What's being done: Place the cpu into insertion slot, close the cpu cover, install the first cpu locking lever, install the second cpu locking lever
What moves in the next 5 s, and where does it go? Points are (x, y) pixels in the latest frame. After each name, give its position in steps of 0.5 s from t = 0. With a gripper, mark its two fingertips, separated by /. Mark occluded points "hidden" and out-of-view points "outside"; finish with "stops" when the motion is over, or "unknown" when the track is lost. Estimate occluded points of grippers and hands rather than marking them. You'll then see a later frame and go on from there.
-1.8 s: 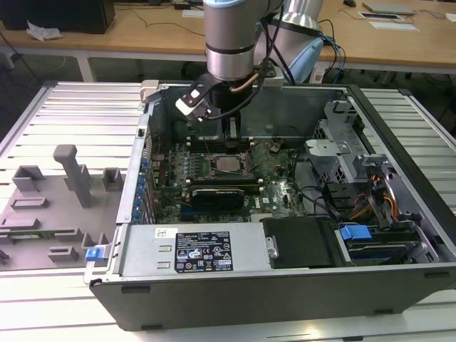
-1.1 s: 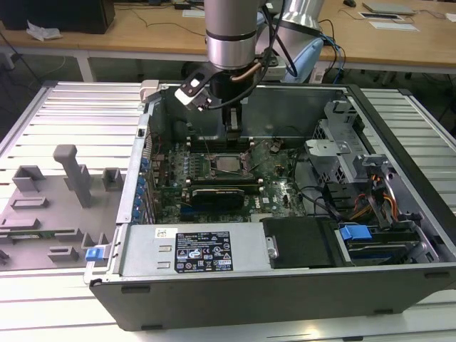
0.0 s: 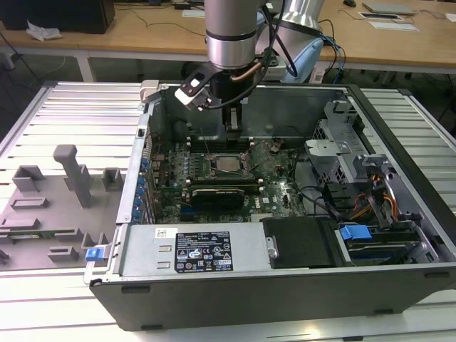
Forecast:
gripper: (232, 147)/(231, 146) (232, 145)/(232, 145) (232, 141)/(232, 141) (233, 141)/(233, 141) (239, 141)/(239, 141) (248, 141)/(248, 141) (260, 141)/(260, 141) (273, 141)/(273, 141) (279, 144)/(278, 143) (279, 147)/(279, 146) (279, 150)/(279, 150)

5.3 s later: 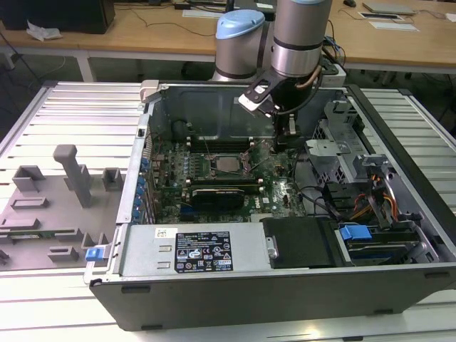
metal cpu cover: (244, 163) (244, 163) (244, 162) (244, 161) (244, 161) (242, 160) (235, 162) (230, 163) stops
metal cpu locking lever: (259, 165) (258, 164) (256, 163) (253, 162) (251, 161) (248, 160) (244, 161) (241, 161) (239, 163) (237, 164) (235, 165)
gripper: (279, 150)/(279, 150) (276, 150)/(276, 150) (269, 150)/(269, 150) (264, 149)/(264, 149) (262, 149)/(262, 149) (255, 149)/(255, 149) (245, 148)/(245, 148) (245, 149)/(245, 149) (240, 150)/(240, 150) (237, 152)/(237, 152) (236, 156)/(236, 156)

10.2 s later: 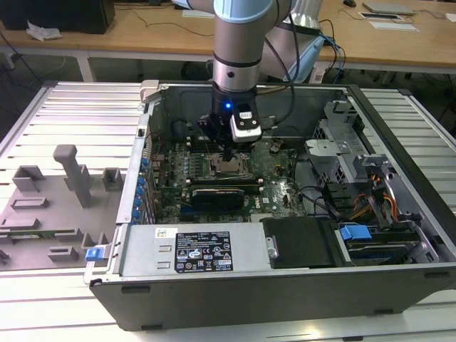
gripper: (228, 159)/(228, 159) (228, 159)/(227, 159) (228, 160)/(227, 159) (228, 160)/(227, 160) (228, 162)/(228, 162) (227, 162)/(226, 162) (220, 163)/(219, 163) stops

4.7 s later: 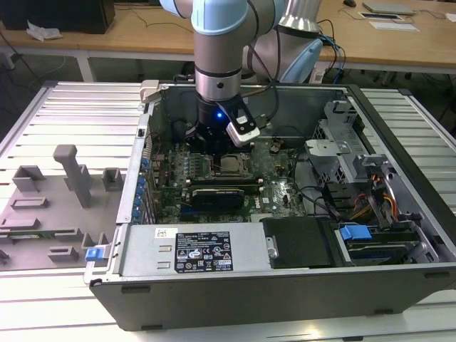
gripper: (217, 166)/(217, 166) (218, 166)/(218, 166) (218, 164)/(218, 164) (227, 164)/(227, 164) (228, 160)/(228, 160) (228, 154)/(228, 154) stops

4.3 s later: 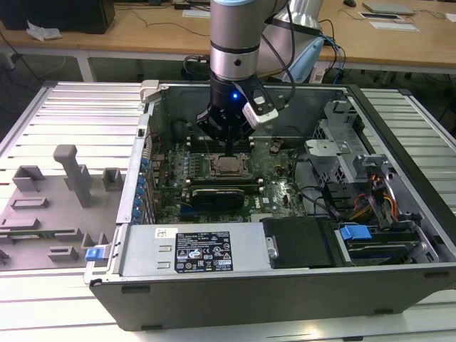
gripper: (228, 154)/(228, 154) (229, 154)/(228, 154) (229, 148)/(229, 148) (229, 143)/(229, 143) (229, 143)/(229, 143) (226, 143)/(226, 143) (218, 143)/(217, 143) (208, 143)/(208, 143) (197, 138)/(197, 138) (196, 133)/(196, 133) (196, 129)/(196, 129)

